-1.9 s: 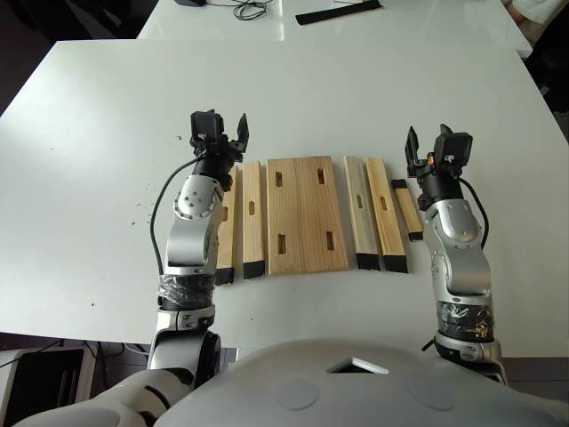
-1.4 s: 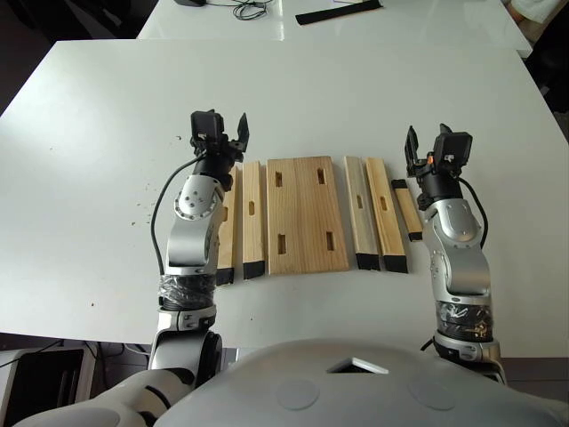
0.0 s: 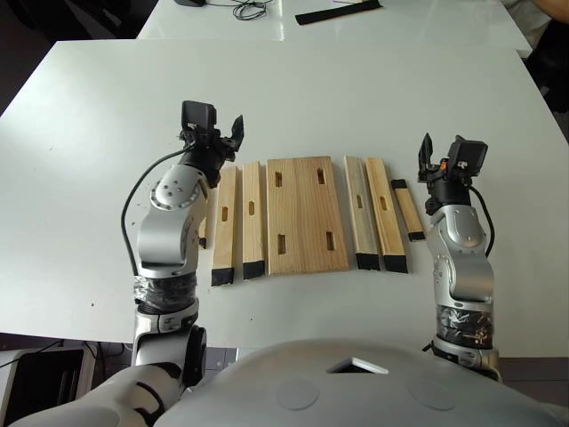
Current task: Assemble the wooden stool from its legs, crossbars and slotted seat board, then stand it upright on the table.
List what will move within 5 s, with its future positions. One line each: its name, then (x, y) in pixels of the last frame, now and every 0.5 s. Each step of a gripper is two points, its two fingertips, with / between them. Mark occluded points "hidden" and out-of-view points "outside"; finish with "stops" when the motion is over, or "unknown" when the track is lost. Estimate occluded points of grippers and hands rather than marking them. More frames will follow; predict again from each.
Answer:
short wooden crossbar with one black end: (201, 218) (201, 218) (201, 218) (201, 218) (202, 218) (202, 217) (203, 217) (186, 211) (158, 185) (248, 65) (337, 87)
left gripper: (210, 112)/(241, 115) (202, 151)/(229, 157) (193, 190)/(217, 198) (185, 229)/(205, 240) (188, 228)/(207, 236) (191, 227)/(209, 231) (195, 226)/(211, 227) (177, 218)/(193, 218) (149, 190)/(166, 190) (236, 81)/(253, 86) (316, 102)/(331, 116)
right gripper: (428, 133)/(458, 135) (445, 143)/(476, 148) (462, 153)/(493, 161) (479, 164)/(511, 173) (478, 163)/(510, 173) (477, 163)/(509, 173) (476, 163)/(508, 173) (474, 159)/(507, 169) (475, 146)/(508, 154) (451, 108)/(477, 107) (393, 143)/(401, 120)

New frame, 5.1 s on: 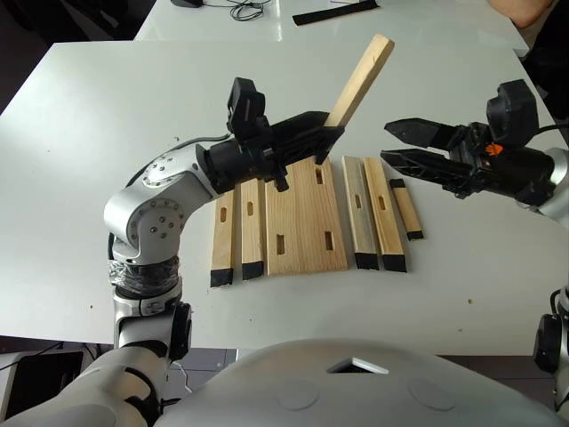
short wooden crossbar with one black end: (354, 100) (365, 126) (376, 152) (384, 166) (388, 172) (387, 179) (412, 157) (409, 171) (407, 188) (405, 199) (405, 198)
yellowish wooden leg with black tip: (385, 213) (385, 213) (385, 213) (385, 213) (385, 213) (385, 213) (385, 213) (385, 213) (385, 213) (385, 220) (387, 229)
left gripper: (330, 113)/(345, 129) (340, 137)/(353, 155) (350, 160)/(361, 182) (356, 173)/(366, 197) (359, 179)/(367, 204) (358, 185)/(366, 208) (323, 187)/(334, 211) (312, 184)/(325, 206) (312, 185)/(325, 206) (314, 186)/(327, 208) (317, 187)/(330, 209)
right gripper: (380, 154)/(384, 126) (375, 168)/(373, 136) (370, 181)/(362, 145) (360, 192)/(352, 157) (350, 199)/(345, 170) (350, 200)/(347, 177) (381, 170)/(385, 150) (384, 181)/(389, 163) (386, 196)/(389, 180) (385, 209)/(388, 192) (384, 211)/(386, 197)

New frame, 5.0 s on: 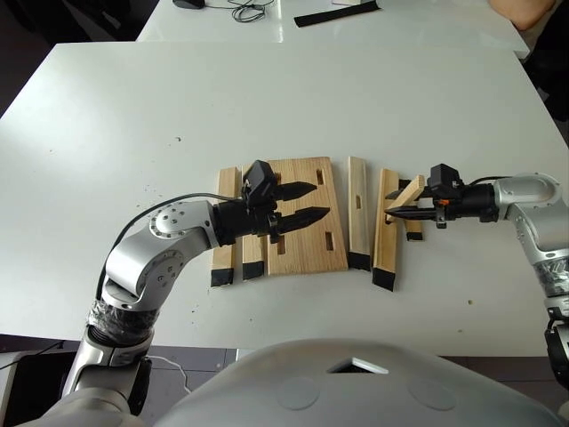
yellowish wooden leg with black tip: (387, 229) (386, 229) (384, 231) (386, 231) (385, 227) (385, 227) (385, 227) (385, 227) (386, 223) (387, 220) (389, 216)
left gripper: (317, 187)/(330, 209) (319, 184)/(332, 207) (319, 182)/(331, 205) (318, 176)/(331, 197) (316, 170)/(330, 190) (315, 158)/(330, 178) (291, 163)/(305, 180) (293, 168)/(307, 187) (290, 171)/(304, 188) (287, 173)/(302, 190) (284, 176)/(300, 191)
right gripper: (384, 211)/(386, 197) (381, 214)/(383, 198) (375, 223)/(380, 206) (380, 223)/(388, 201) (395, 182)/(405, 152) (362, 161)/(373, 137) (357, 109)/(373, 84) (355, 162)/(368, 141) (370, 198)/(381, 176) (386, 233)/(394, 212) (401, 269)/(407, 248)

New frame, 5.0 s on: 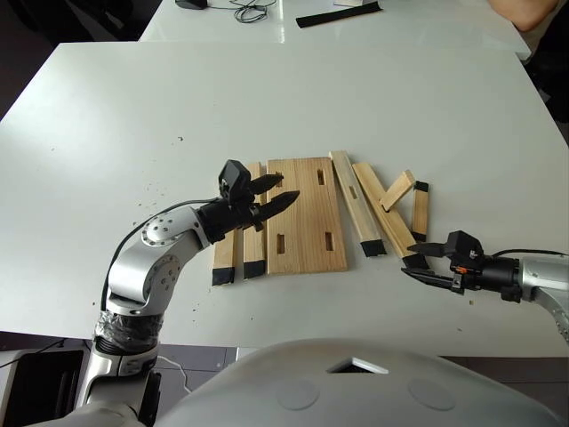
short wooden crossbar with one black end: (397, 191) (397, 191) (397, 191) (395, 190) (395, 189) (395, 189) (396, 189) (395, 186) (403, 171) (411, 141) (418, 102)
yellowish wooden leg with black tip: (389, 216) (389, 216) (389, 216) (388, 215) (388, 214) (387, 215) (387, 214) (385, 212) (392, 197) (383, 175) (362, 147)
left gripper: (284, 176)/(300, 191) (273, 179)/(290, 193) (271, 178)/(289, 191) (271, 177)/(289, 189) (270, 176)/(289, 189) (273, 173)/(291, 187) (277, 173)/(295, 186) (281, 173)/(299, 186) (271, 158)/(290, 171) (284, 140)/(302, 155) (310, 119)/(328, 139)
right gripper: (401, 269)/(407, 248) (404, 255)/(423, 233) (397, 259)/(418, 238) (393, 258)/(416, 239) (394, 258)/(417, 240) (388, 260)/(412, 244) (385, 252)/(412, 236) (382, 238)/(408, 229) (391, 224)/(416, 217) (395, 210)/(418, 198) (396, 196)/(416, 175)

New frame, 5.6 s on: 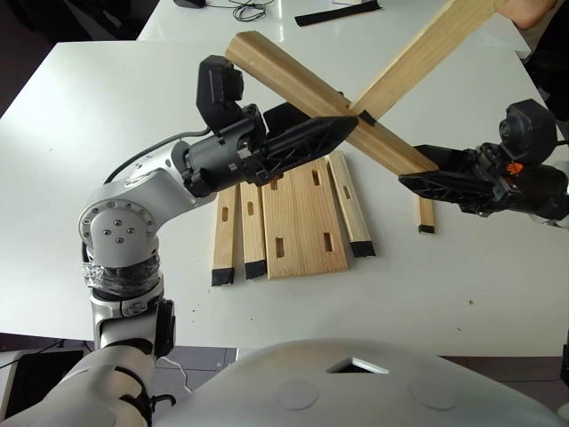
short wooden crossbar with one black end: (427, 55) (442, 65) (437, 74) (402, 80) (331, 184) (317, 192) (307, 200) (309, 210) (308, 212) stops
yellowish wooden leg with black tip: (338, 114) (331, 119) (326, 123) (322, 122) (267, 175) (256, 186) (248, 197) (249, 205) (247, 208) stops
left gripper: (342, 93)/(358, 120) (351, 98)/(362, 120) (350, 100)/(359, 117) (336, 99)/(348, 110) (290, 165)/(293, 195) (277, 174)/(280, 203) (267, 184)/(270, 212) (270, 193)/(273, 221) (268, 196)/(270, 225) stops
right gripper: (398, 179)/(413, 147) (395, 196)/(405, 161) (391, 213)/(399, 175) (386, 231)/(394, 191) (413, 254)/(429, 226) (409, 254)/(425, 226) (407, 253)/(423, 226) (411, 249)/(430, 222) stops

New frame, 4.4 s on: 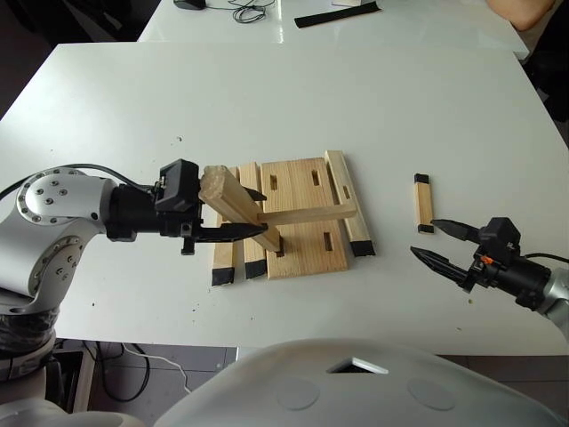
short wooden crossbar with one black end: (307, 214) (309, 214) (306, 214) (307, 214) (309, 219) (314, 228) (319, 222) (312, 199) (310, 193) stops
yellowish wooden leg with black tip: (245, 211) (244, 209) (245, 211) (247, 210) (249, 214) (255, 224) (263, 219) (260, 200) (258, 196) stops
slotted wooden seat board: (300, 217) (300, 217) (300, 217) (300, 217) (300, 217) (304, 214) (306, 211) (300, 197) (300, 192) stops
left gripper: (267, 198)/(269, 228) (268, 197)/(269, 228) (266, 198)/(268, 228) (268, 198)/(270, 228) (270, 203)/(272, 232) (277, 212)/(278, 242) (283, 208)/(286, 237) (272, 194)/(277, 220) (254, 182)/(261, 213) (245, 180)/(253, 210) (242, 182)/(250, 208)
right gripper: (410, 247)/(430, 222) (410, 246)/(430, 219) (407, 248)/(429, 222) (407, 248)/(428, 223) (406, 248)/(428, 223) (405, 246)/(425, 220) (402, 243)/(422, 216) (398, 243)/(417, 216) (399, 233)/(420, 207) (391, 216)/(413, 190) (375, 194)/(396, 168)

